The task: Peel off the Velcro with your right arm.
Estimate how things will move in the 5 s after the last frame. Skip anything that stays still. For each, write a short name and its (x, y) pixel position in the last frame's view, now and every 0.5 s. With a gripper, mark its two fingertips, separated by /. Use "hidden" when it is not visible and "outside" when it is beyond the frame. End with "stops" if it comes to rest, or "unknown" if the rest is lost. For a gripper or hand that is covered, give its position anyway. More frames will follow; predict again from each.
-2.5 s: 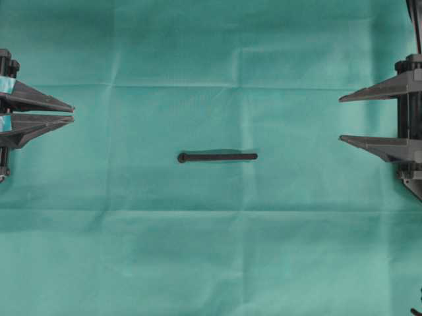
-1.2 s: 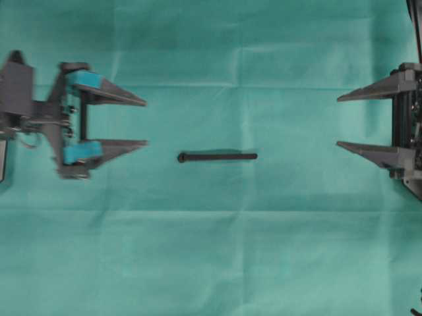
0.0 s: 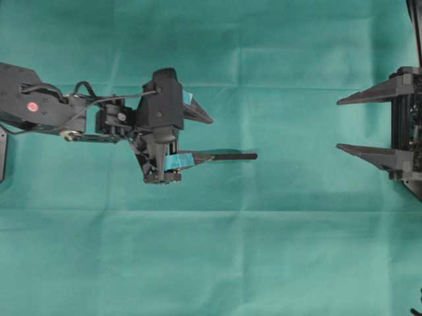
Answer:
black Velcro strap stack: (218, 157) (218, 157) (218, 157) (217, 155) (217, 153) (215, 148) (210, 136) (203, 127) (198, 119) (184, 113) (170, 112)
thin black Velcro strip: (218, 157) (218, 157) (218, 157) (217, 155) (217, 153) (215, 148) (210, 136) (203, 127) (198, 120) (185, 114) (170, 113)
robot's left gripper: (220, 124)/(220, 166) (224, 133)/(226, 171) (226, 137)/(228, 173) (225, 138)/(227, 173) (222, 155)/(222, 159) (222, 151)/(222, 156) (217, 137)/(218, 143) (206, 127)/(206, 132) (200, 120)/(200, 126) (184, 113)/(184, 118) (164, 111)/(164, 116)
robot's right gripper: (346, 149)/(344, 106) (345, 150)/(344, 106) (345, 151)/(344, 108) (346, 151)/(344, 108) (346, 151)/(344, 108) (346, 151)/(345, 108) (349, 149)/(347, 105) (347, 147)/(346, 100) (337, 149)/(336, 102) (299, 139)/(303, 93) (246, 126)/(251, 82)

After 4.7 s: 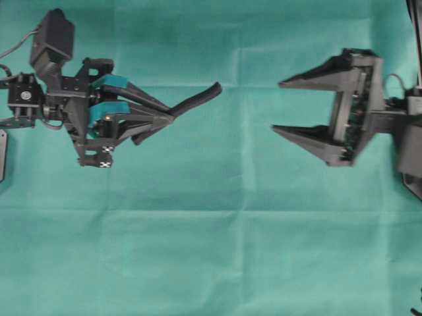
black Velcro strap stack: (177, 111) (166, 112) (165, 111) stops
thin black Velcro strip: (177, 113) (166, 114) (165, 113) stops
robot's left gripper: (173, 112)/(174, 116) (162, 112)/(162, 116) (161, 113)/(162, 117) (161, 110)/(162, 114) stops
robot's right gripper: (279, 132)/(284, 87) (231, 124)/(236, 80) (214, 122)/(218, 79) (214, 115)/(217, 89) (212, 108)/(215, 86) (209, 109)/(211, 88) (209, 107)/(211, 91) (209, 106)/(211, 89) (211, 104)/(212, 87) (212, 101)/(214, 84) (212, 101)/(214, 84)

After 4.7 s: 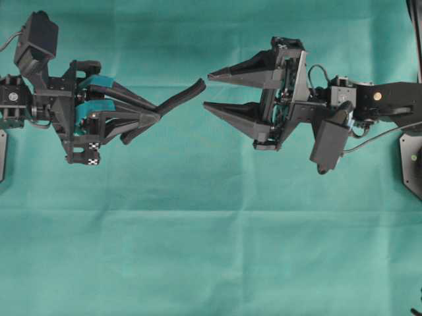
robot's right gripper: (212, 100)/(214, 84) (211, 100)/(213, 83) (210, 102)/(212, 85) (209, 104)/(210, 88) (209, 100)/(210, 93) (211, 99)/(211, 97) (211, 100)/(211, 98) (208, 101)/(208, 101) (208, 101)/(208, 101) (204, 106)/(204, 106) (189, 112)/(189, 112)

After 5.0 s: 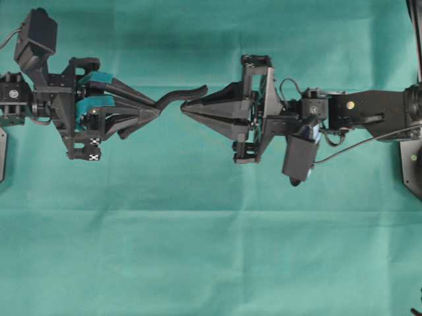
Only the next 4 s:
black Velcro strap stack: (162, 104) (163, 103) (163, 103) (162, 101) (162, 99) (161, 97) (161, 91) (161, 86) (160, 82)
thin black Velcro strip: (158, 111) (151, 113) (146, 116) (143, 123) (140, 130) (138, 137) (136, 145) (134, 154) (134, 163)
robot's left gripper: (160, 105)/(160, 109) (160, 102)/(161, 106) (160, 100)/(161, 104) (160, 100)/(160, 104) (160, 98)/(161, 102) (160, 94)/(161, 98) (160, 88)/(160, 92) (160, 85)/(160, 88) unknown
robot's right gripper: (189, 112)/(189, 112) (175, 119)/(175, 119) (163, 125)/(163, 125) (151, 139)/(151, 139) (137, 162)/(137, 162) (135, 178)/(135, 178) (136, 191)/(136, 191) (138, 203)/(138, 203) unknown

